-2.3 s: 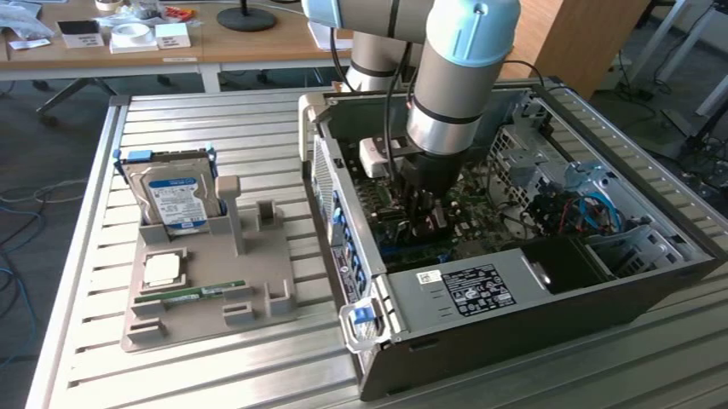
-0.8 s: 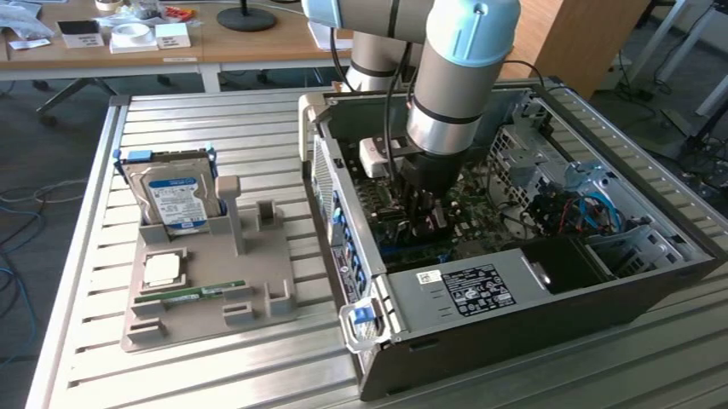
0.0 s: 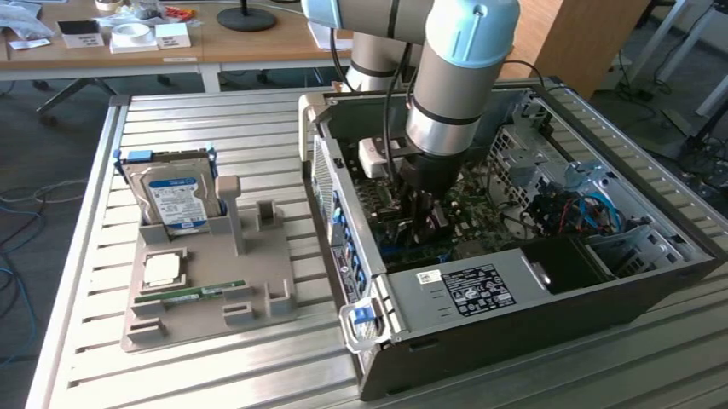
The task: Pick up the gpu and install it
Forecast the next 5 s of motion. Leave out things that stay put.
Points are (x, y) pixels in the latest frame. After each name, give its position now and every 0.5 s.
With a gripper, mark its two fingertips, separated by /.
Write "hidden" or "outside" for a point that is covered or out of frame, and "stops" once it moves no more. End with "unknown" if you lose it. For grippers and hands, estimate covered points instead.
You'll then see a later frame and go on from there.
gripper: (406, 224)/(415, 244) (404, 219)/(417, 247) (404, 219)/(417, 247) (405, 216)/(418, 244) (407, 210)/(420, 239) (409, 202)/(423, 231) (411, 194)/(426, 222) (414, 185)/(429, 214) (416, 177)/(431, 206) (417, 171)/(433, 200) (419, 165)/(435, 195)

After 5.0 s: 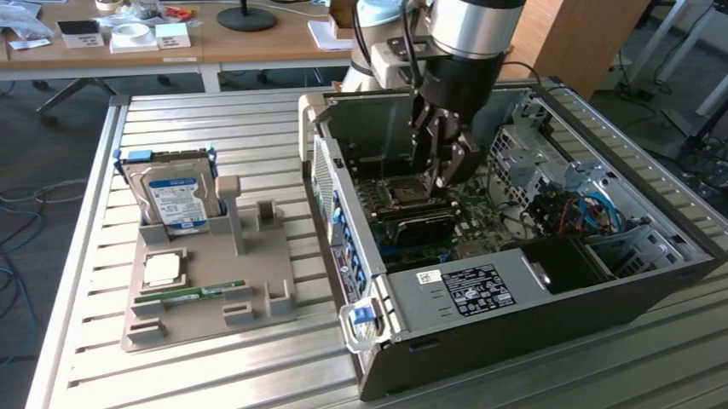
gripper: (419, 165)/(435, 195) (420, 161)/(437, 190) (421, 158)/(438, 187) (421, 158)/(438, 187) (421, 158)/(438, 187) (422, 161)/(436, 186) (424, 167)/(433, 182) (428, 173)/(429, 176) (428, 174)/(428, 175) (429, 174)/(429, 175) (436, 174)/(436, 174)

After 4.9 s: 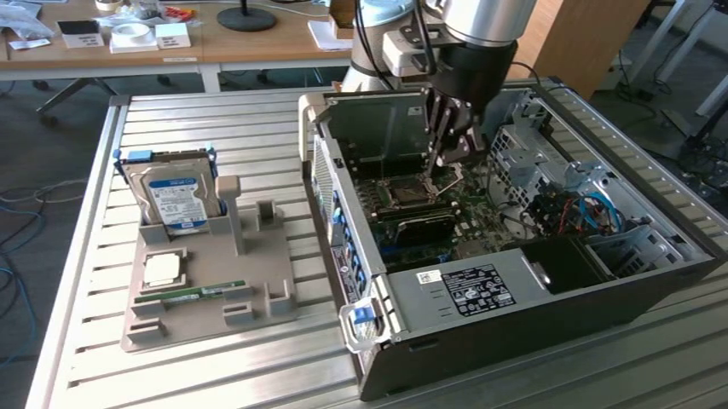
gripper: (435, 174)/(435, 174) (435, 174)/(435, 175) (434, 175)/(434, 175) (432, 180)/(432, 180) (430, 184)/(430, 184) (428, 188)/(428, 188) (426, 191)/(426, 192) (426, 192)/(426, 193) (424, 197)/(424, 197) (422, 201)/(422, 202) (421, 203)/(422, 203)

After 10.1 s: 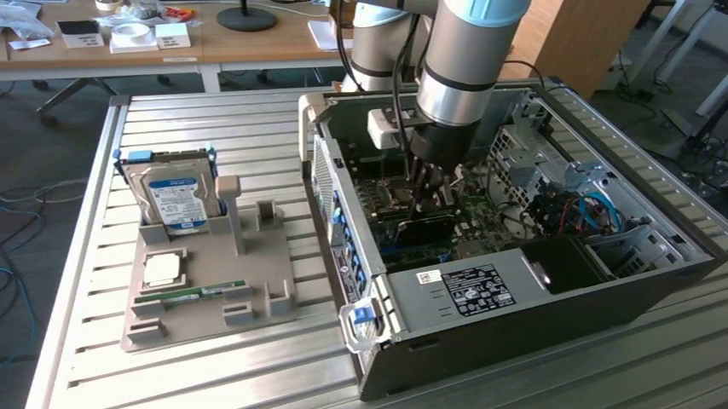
gripper: (416, 215)/(416, 216) (416, 216)/(416, 216) (416, 216)/(416, 216) (415, 217)/(415, 217) (414, 217)/(415, 218) (414, 218)/(414, 218) (414, 218)/(414, 218) (414, 217)/(414, 218) (416, 213)/(416, 213) (418, 206)/(418, 206) (420, 200)/(420, 201)

